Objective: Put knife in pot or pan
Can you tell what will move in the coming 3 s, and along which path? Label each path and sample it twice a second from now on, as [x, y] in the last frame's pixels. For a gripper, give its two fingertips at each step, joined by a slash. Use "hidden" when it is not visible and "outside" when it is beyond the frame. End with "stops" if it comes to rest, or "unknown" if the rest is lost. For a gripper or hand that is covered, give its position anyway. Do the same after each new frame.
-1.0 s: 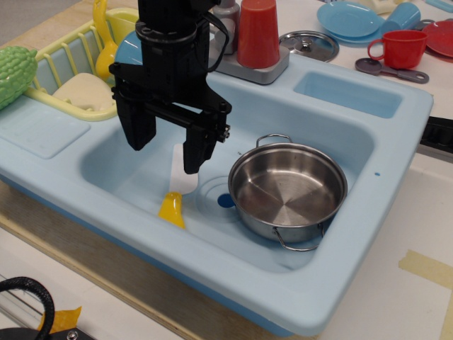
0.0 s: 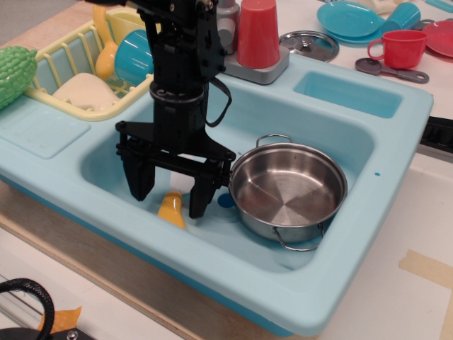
yellow-handled toy knife: [178, 190] [176, 188] [166, 177] [173, 151] [211, 143] [239, 135] [270, 127]
black robot gripper: [140, 199]/[195, 217] [144, 207]/[191, 220] [147, 203]/[176, 210] [153, 177]/[185, 184] [195, 177]/[231, 178] [225, 170]/[261, 170] [258, 160]/[292, 161]

